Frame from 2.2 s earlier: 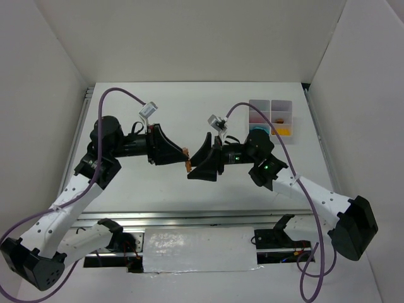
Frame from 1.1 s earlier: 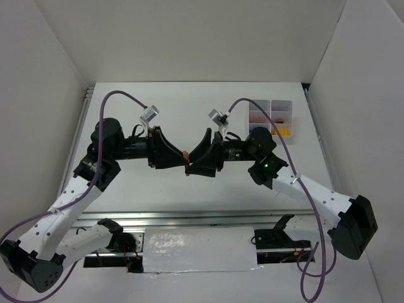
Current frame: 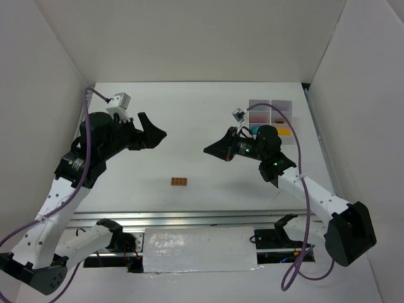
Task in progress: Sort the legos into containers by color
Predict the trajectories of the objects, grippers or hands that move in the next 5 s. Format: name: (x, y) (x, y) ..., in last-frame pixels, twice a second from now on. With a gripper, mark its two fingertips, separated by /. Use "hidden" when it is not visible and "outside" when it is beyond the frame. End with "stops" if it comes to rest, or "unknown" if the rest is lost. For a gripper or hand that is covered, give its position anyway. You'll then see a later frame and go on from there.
brown lego plate: (179, 181) (179, 181) (179, 181) (179, 181) (180, 182) hidden (200, 179) hidden hidden (214, 172) (243, 149)
robot's left gripper: (146, 133)/(165, 133) (156, 168)/(176, 166) (164, 177)/(185, 176) (168, 178)/(187, 177) (172, 179)/(187, 178) (182, 174)/(198, 177) (197, 171)/(208, 183) (204, 176)/(214, 190) (205, 177)/(214, 192) (201, 172)/(214, 190) (159, 139)/(184, 141)
robot's right gripper: (204, 149)/(204, 149) (223, 132)/(241, 136) (232, 143)/(251, 148) (231, 147)/(250, 152) (230, 147)/(249, 152) (227, 149)/(241, 155) (213, 163)/(222, 167) (205, 180)/(209, 181) (200, 188)/(205, 189) (202, 185)/(204, 185) (230, 150)/(231, 151)

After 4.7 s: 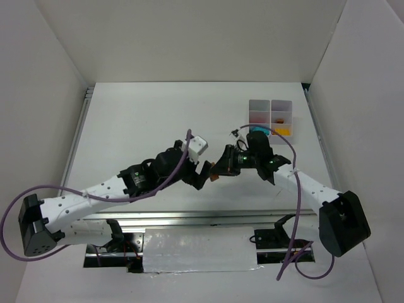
brown lego plate: (214, 172) (264, 133) (285, 126) (291, 124) (289, 123) (289, 122) (289, 122) (287, 124) (282, 123) (273, 129) (282, 124)
robot's left gripper: (191, 159)/(209, 173) (144, 144)/(170, 145) (117, 159)/(142, 155) (106, 157)/(130, 149) (112, 158)/(136, 152) (113, 158)/(137, 152) (114, 158)/(138, 153) (115, 157)/(138, 152) (107, 123)/(126, 110) (127, 95)/(141, 82) (128, 81)/(143, 70)
robot's right gripper: (209, 172)/(210, 173) (263, 129)/(265, 131) (292, 120)/(293, 123) (294, 120)/(295, 123) (292, 118)/(293, 121) (291, 119)/(292, 121) (291, 118)/(292, 121) (290, 121)/(291, 123) (285, 118)/(286, 120) (272, 123)/(273, 125) (282, 117)/(282, 119)

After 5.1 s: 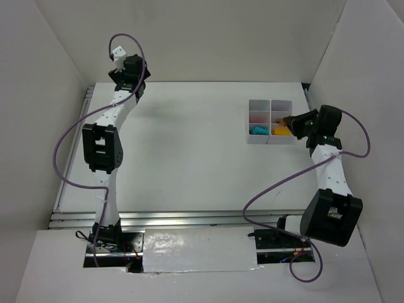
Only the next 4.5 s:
brown lego plate: (283, 123) (290, 114) (282, 107) (281, 113) (282, 119) (283, 120) (283, 121) (283, 121) hidden hidden
robot's left gripper: (124, 81)/(140, 70) (123, 92)/(140, 83) (132, 87)/(150, 79) (127, 89)/(145, 82) (124, 90)/(142, 83) (118, 92)/(136, 84) (107, 98)/(128, 92) (107, 116)/(129, 112) (104, 117)/(127, 112) (92, 138)/(116, 130)
robot's right gripper: (285, 119)/(286, 121) (292, 112)/(292, 114) (282, 104)/(282, 107) (282, 112)/(283, 115) (282, 110)/(284, 118) (276, 95)/(285, 113) (278, 84)/(297, 95) (271, 95)/(291, 103) (264, 107)/(284, 115) (266, 117)/(287, 121)

